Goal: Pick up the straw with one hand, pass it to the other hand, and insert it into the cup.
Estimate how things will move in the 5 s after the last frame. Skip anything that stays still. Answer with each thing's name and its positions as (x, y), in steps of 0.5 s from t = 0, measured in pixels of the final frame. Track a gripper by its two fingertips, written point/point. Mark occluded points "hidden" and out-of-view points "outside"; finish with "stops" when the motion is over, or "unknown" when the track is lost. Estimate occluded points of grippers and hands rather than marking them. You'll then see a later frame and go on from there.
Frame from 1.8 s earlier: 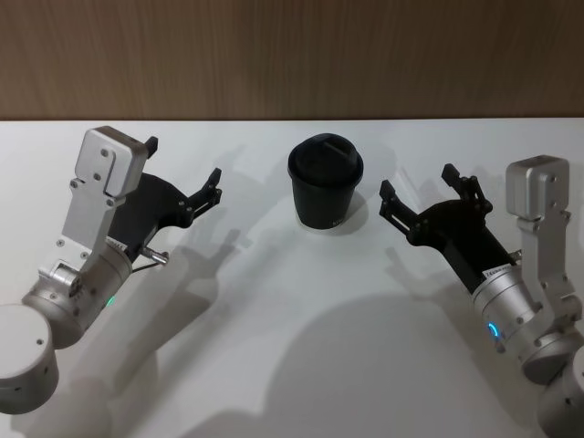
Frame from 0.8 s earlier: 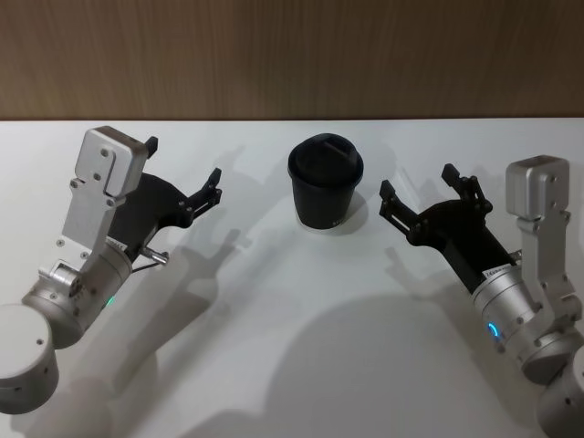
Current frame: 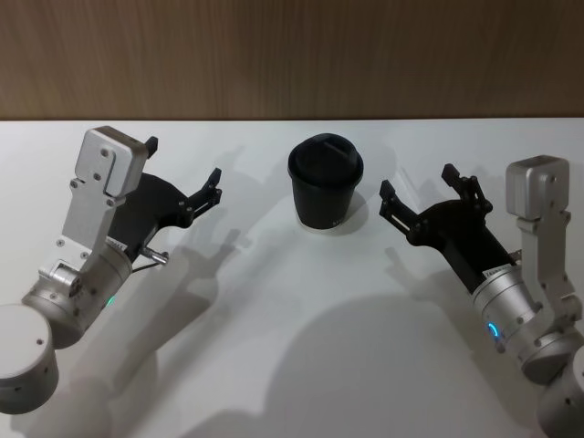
robot's right gripper: (387, 185)/(447, 168) (387, 185)/(448, 168) (390, 195)/(450, 177) (397, 212)/(455, 192) (404, 224)/(460, 205) (408, 238)/(463, 218) (413, 247)/(466, 227) (418, 250)/(471, 231) (419, 248)/(472, 230) (418, 250)/(470, 233) (416, 252)/(468, 235)

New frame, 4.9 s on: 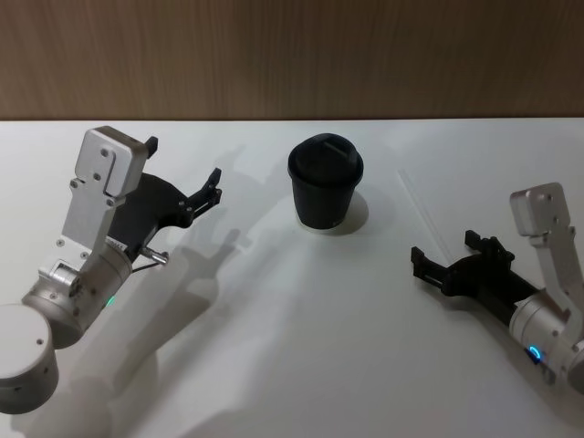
white straw: (428, 219) (428, 219) (428, 219) (426, 219) (425, 219) (426, 213) (427, 204) (431, 187) (441, 130) (449, 76) (439, 54)
robot's right gripper: (416, 252)/(469, 235) (414, 253)/(466, 236) (413, 253)/(465, 236) (418, 250)/(459, 237) (431, 247)/(448, 241) (440, 246)/(442, 245) (440, 244)/(442, 244) (446, 215)/(448, 215) (463, 165)/(465, 165) (474, 115)/(477, 115) (462, 93)/(464, 92)

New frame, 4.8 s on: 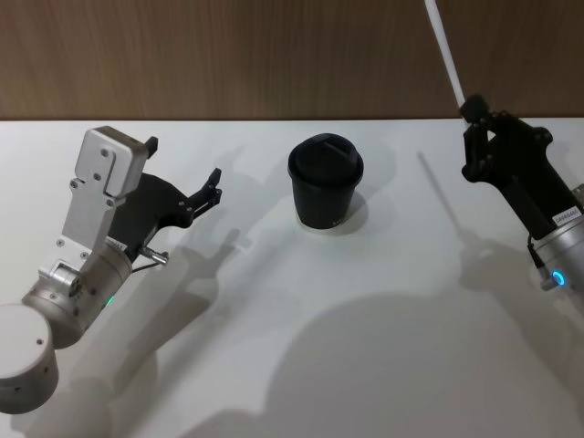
white straw: (447, 57) (426, 49) (420, 47) (414, 45) (409, 43) stops
robot's left gripper: (155, 140)/(216, 172) (155, 140)/(215, 172) (155, 140)/(216, 172) (165, 126)/(225, 160) (184, 82)/(245, 114) (221, 36)/(277, 57) (278, 26)/(327, 34) (329, 32)/(375, 34) (360, 27)/(404, 22) (377, 21)/(422, 12) (385, 12)/outside
robot's right gripper: (469, 98)/(471, 97) (449, 84)/(451, 83) (438, 77)/(440, 76) (435, 74)/(437, 73) stops

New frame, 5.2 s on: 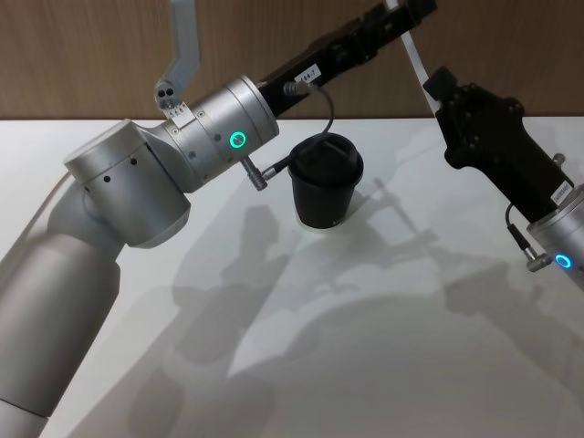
white straw: (409, 43) (409, 43) (408, 43) (403, 46) (398, 50) (381, 51) (351, 47) (332, 46) (327, 52) (326, 59) (323, 62)
robot's left gripper: (385, 10)/outside (392, 6)/outside (400, 4)/(411, 1) (401, 4)/(403, 4) (401, 5)/(403, 5) (386, 11)/(388, 11) (355, 6)/(358, 7) (337, 8)/(340, 10) (340, 21)/(342, 23) (337, 32)/(340, 34) (331, 33)/(334, 35)
robot's right gripper: (434, 74)/(436, 73) (434, 74)/(436, 73) (434, 74)/(436, 73) (433, 74)/(436, 72) (419, 76)/(441, 62) (408, 84)/(452, 55) stops

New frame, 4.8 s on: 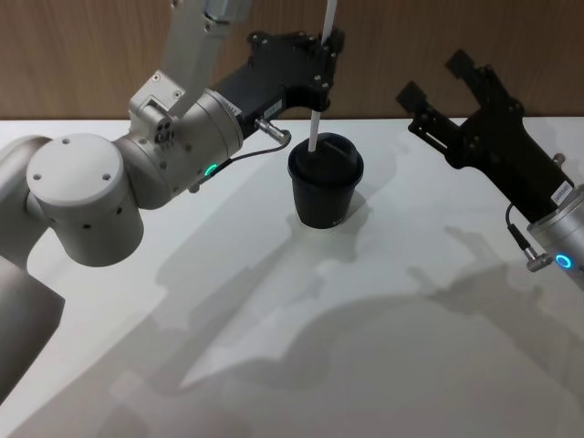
white straw: (324, 61) (321, 63) (319, 65) (321, 68) (324, 73) (324, 80) (326, 87) (325, 96) (321, 108) (311, 139) (306, 150)
robot's left gripper: (335, 34)/(337, 36) (328, 35)/(331, 37) (328, 40)/(331, 42) (330, 44)/(333, 45) (334, 51)/(337, 52) (333, 59)/(336, 60) (335, 66)/(338, 68) (333, 78)/(335, 79) (328, 90)/(331, 92) (321, 88)/(342, 99) (306, 81)/(354, 106)

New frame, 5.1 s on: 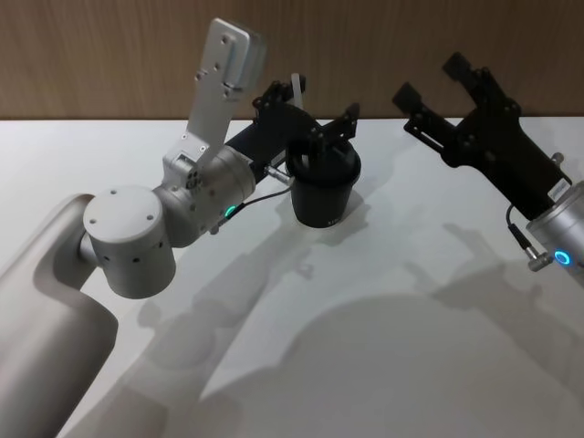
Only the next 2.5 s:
robot's left gripper: (303, 80)/(355, 107) (295, 81)/(350, 111) (296, 87)/(351, 117) stops
robot's right gripper: (401, 88)/(451, 58) (388, 95)/(442, 70) (383, 96)/(439, 74) (381, 94)/(438, 74) stops

